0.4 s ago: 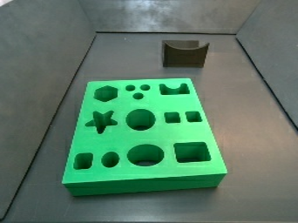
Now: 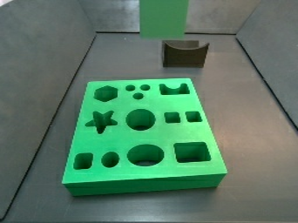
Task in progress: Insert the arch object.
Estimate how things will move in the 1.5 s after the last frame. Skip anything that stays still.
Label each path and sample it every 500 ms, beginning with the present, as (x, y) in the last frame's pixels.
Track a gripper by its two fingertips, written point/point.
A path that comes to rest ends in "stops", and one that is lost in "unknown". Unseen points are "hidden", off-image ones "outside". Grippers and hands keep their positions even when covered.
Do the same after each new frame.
green arch block: (163, 17) (168, 27) (171, 54) (178, 65)
robot gripper: outside (146, 25)/(191, 24) (153, 55)/(192, 56) (161, 71)/(196, 71)

